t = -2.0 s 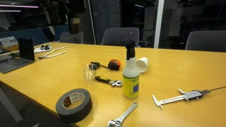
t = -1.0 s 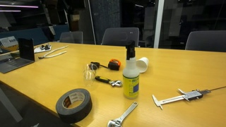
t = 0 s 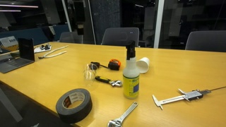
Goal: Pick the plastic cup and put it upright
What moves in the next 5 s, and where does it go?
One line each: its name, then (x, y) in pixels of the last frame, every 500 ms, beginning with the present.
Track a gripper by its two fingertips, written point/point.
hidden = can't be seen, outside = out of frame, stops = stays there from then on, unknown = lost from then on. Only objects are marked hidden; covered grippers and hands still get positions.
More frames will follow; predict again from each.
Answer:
clear plastic cup: (90, 75) (90, 75) (90, 75) (90, 75) (90, 75) (90, 75) (92, 75) (97, 71) (103, 69) (110, 69) (114, 68)
gripper: (82, 34)/(77, 29) (83, 54)/(82, 49) (90, 61)/(89, 56) (92, 66)/(93, 60) (86, 71)/(88, 65) (85, 75)/(86, 70) (85, 74)/(85, 72) (91, 70)/(91, 69) (101, 67)/(101, 66) (107, 71)/(108, 70) (114, 72)/(114, 71)

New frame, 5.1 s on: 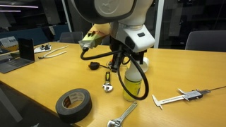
clear plastic cup: (114, 68) (112, 64) (106, 61) (98, 60) (89, 66) (80, 73) (79, 75) (77, 77) (76, 78) stops
gripper: (114, 72)/(114, 70) (113, 70)/(113, 68) (103, 64)/(103, 63) (94, 59)/(95, 58) (81, 64)/(81, 63) (71, 73)/(72, 72) (71, 75)/(72, 74) (69, 79)/(72, 72) (68, 82)/(73, 69) stops

